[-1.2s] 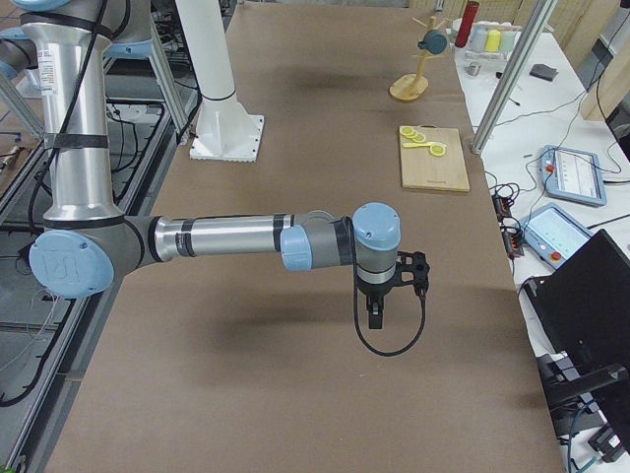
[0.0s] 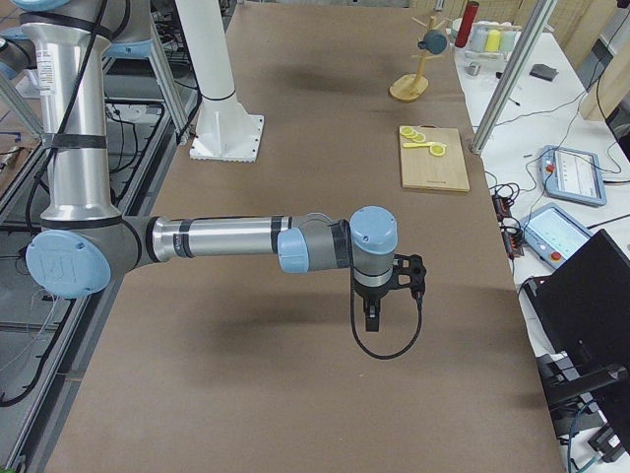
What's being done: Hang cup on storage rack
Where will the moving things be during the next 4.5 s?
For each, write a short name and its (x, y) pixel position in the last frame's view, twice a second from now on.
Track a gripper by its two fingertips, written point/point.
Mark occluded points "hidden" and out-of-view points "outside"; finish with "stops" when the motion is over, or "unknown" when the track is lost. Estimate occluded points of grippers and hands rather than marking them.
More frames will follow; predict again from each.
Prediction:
robot's left gripper: outside/(354, 5) outside/(345, 5) outside/(343, 8) stops
robot's right gripper: (371, 291)/(372, 326) (368, 293)/(368, 328) (358, 301)/(358, 336) (355, 304)/(353, 339) (346, 310)/(343, 345) (344, 311)/(340, 346) stops

